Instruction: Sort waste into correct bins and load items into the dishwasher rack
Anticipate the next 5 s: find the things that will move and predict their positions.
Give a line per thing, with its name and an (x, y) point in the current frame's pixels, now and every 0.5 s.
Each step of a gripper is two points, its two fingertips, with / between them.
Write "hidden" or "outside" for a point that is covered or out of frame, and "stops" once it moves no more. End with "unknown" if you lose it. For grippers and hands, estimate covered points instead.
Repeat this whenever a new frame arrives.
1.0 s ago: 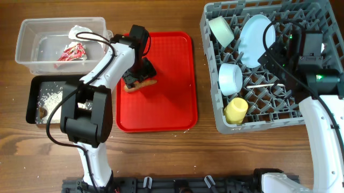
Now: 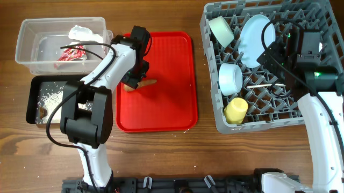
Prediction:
orange carrot: (140, 85) (139, 90) (119, 93) (67, 93) (65, 95) (63, 92) stops
robot's left gripper: (132, 86)/(139, 76) (136, 94)/(140, 89) (127, 82)/(129, 81) (58, 89)/(59, 87) (60, 103)/(64, 91) (49, 95)/(55, 68) (50, 95)/(56, 68) (51, 95)/(56, 68) (51, 95)/(56, 68) (51, 95)/(56, 68) (57, 88)/(66, 61)
robot's right gripper: (268, 54)/(292, 73) (268, 54)/(292, 73) (268, 54)/(292, 73) (268, 54)/(292, 73) (268, 54)/(292, 73) (284, 47)/(322, 56) (292, 58)/(334, 65) (262, 90)/(294, 92) (244, 98)/(272, 96) (240, 100)/(269, 96) (240, 100)/(269, 96)

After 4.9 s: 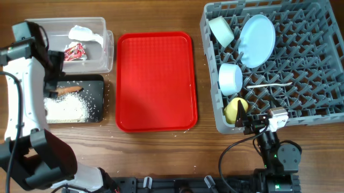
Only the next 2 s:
robot's left gripper: (53, 93)/(59, 66) (86, 49)/(113, 35) (85, 91)/(112, 87) (83, 104)/(108, 99) (83, 105)/(108, 99)

